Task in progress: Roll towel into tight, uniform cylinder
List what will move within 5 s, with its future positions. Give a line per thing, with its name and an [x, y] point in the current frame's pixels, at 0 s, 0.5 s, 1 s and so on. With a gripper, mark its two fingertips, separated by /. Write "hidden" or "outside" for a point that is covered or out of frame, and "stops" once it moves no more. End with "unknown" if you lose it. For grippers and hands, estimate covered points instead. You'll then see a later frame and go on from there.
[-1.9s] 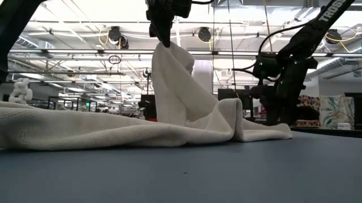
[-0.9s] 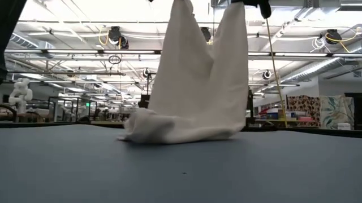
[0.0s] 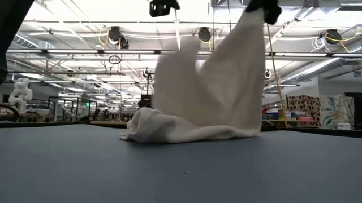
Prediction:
white towel: [205, 97] [223, 107] [227, 108] [227, 106] [227, 104] [226, 101] [208, 93] [195, 94] [194, 92] [198, 88] [201, 83]
robot's left gripper: [177, 8]/outside [193, 37]/[195, 17] [179, 88]/[179, 77] [191, 99]/[189, 92] [202, 106]/[196, 103] [202, 102]/[202, 102] [189, 30]/[189, 30] [189, 18]/[189, 18] outside outside outside
robot's right gripper: [245, 16]/[245, 16] [270, 39]/[270, 39] [272, 47]/[272, 47] [276, 35]/[276, 35] [279, 33]/[279, 33] [277, 35]/[277, 35] [264, 21]/[263, 25] [247, 11]/[253, 23] outside/[218, 11] outside/[205, 1] outside

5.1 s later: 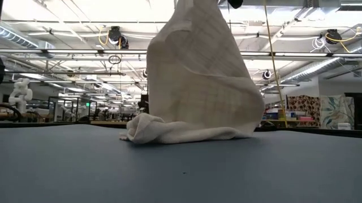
white towel: [199, 81] [204, 82] [197, 80] [208, 85] [216, 87] [223, 89] [228, 90] [230, 91] [227, 88] [218, 80] [218, 81]
robot's left gripper: outside outside outside [171, 0]/outside [186, 9]/outside [194, 22]/[204, 10] [203, 30]/[209, 23] [212, 58]/[216, 57] [208, 46]/[209, 46] [180, 5]/[180, 5] [154, 23]/[155, 21]
robot's right gripper: outside outside outside [213, 1]/[213, 1] [220, 2]/[220, 2] [225, 3]/[225, 3] [231, 12]/[231, 12] [233, 18]/[233, 18] [237, 23]/[237, 23] [224, 6]/[224, 6] [218, 5]/[218, 5]

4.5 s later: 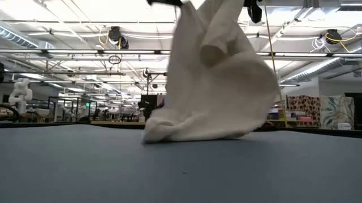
white towel: [218, 80] [218, 81] [219, 81] [218, 82] [217, 81] [208, 77] [201, 74] [211, 78] [215, 79] [214, 77] [213, 76]
robot's left gripper: [180, 5]/[180, 5] [154, 23]/[155, 21] [182, 14]/[182, 14] [190, 34]/[189, 38] [192, 43]/[192, 46] [171, 15]/[171, 15] outside [151, 1]/outside outside outside outside
robot's right gripper: [224, 6]/[224, 6] [218, 5]/[218, 5] [213, 4]/[213, 4] outside outside outside outside outside outside outside outside

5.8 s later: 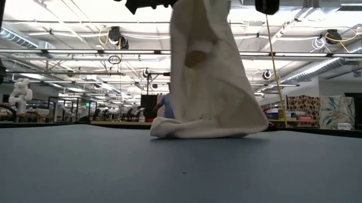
white towel: [208, 78] [194, 72] [186, 68] [186, 68] [186, 67] [182, 64] [179, 67] [178, 69] [177, 70] [184, 74] [206, 80]
robot's left gripper: outside outside outside outside outside outside outside outside outside outside [172, 34]/[174, 22]
robot's right gripper: outside/[235, 1] outside outside/[192, 1] outside/[189, 7] [182, 1]/[184, 5] outside outside outside outside outside outside

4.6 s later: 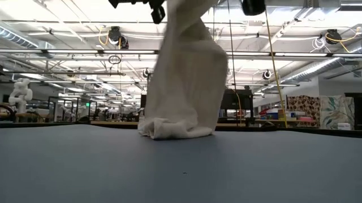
white towel: [186, 74] [211, 81] [228, 84] [232, 84] [226, 79] [195, 52] [197, 42] [189, 74] [193, 98] [199, 104] [201, 105]
robot's left gripper: outside [170, 45]/[173, 35] [165, 100]/[171, 91] [165, 125]/[175, 119] [178, 108]/[179, 108] outside [162, 3]/[163, 1] [151, 21]/[152, 20] [132, 75]/[135, 71] [143, 90]/[147, 87] [144, 111]/[148, 114]
robot's right gripper: outside outside outside outside outside outside outside outside [233, 16]/[233, 16] [239, 27]/[239, 27] [239, 27]/[239, 27]

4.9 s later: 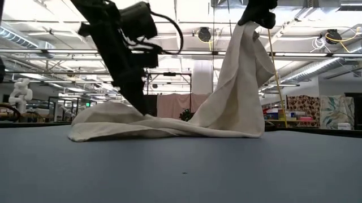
white towel: [201, 105] [202, 105] [204, 105] [205, 105] [205, 105] [209, 106] [211, 106] [215, 104] [226, 102] [235, 99] [235, 96]
robot's left gripper: [143, 110]/[146, 113] [151, 97]/[151, 97] [134, 99]/[135, 100] [139, 111]/[139, 120] [145, 110]/[146, 111] [136, 109]/[137, 110] [129, 110]/[130, 111] [102, 98]/[101, 99] [106, 113]/[104, 116] [110, 100]/[110, 103] [147, 90]/[143, 90]
robot's right gripper: [239, 27]/[239, 27] [240, 28]/[240, 28] [243, 30]/[243, 30] [242, 30]/[242, 30] [244, 31]/[244, 31] [253, 35]/[253, 35] [253, 35]/[253, 35] [263, 29]/[263, 29] [288, 37]/[288, 37] [299, 23]/[299, 23] [270, 12]/[270, 12]

